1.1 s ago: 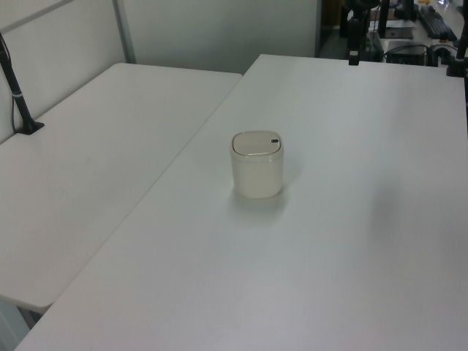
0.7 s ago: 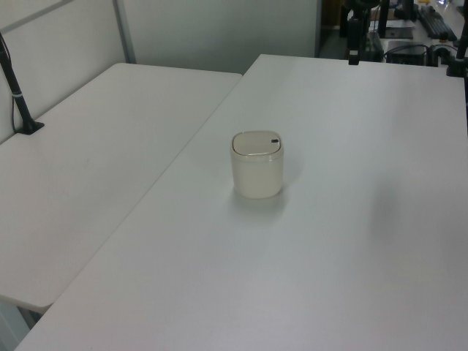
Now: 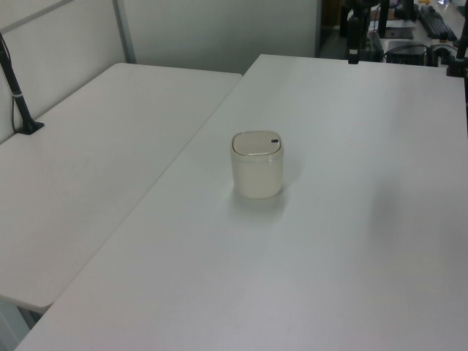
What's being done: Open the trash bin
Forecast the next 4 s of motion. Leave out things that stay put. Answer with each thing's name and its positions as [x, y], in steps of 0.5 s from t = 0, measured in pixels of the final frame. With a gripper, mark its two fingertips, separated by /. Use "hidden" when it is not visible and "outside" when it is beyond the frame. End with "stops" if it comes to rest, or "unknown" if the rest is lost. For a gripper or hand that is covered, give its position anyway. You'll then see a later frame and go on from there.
cream trash bin lid: [257, 143] [257, 143] [257, 143] [257, 143] [257, 143] [257, 143] [255, 140] [248, 133] [238, 129]
gripper: [361, 49]/[354, 64] [359, 51]/[355, 64] [357, 61]/[356, 65] [333, 77]/[333, 77] [294, 104]/[294, 104] [270, 136]/[270, 136] [269, 141]/[269, 142] [296, 112]/[296, 112] [332, 66]/[332, 67]

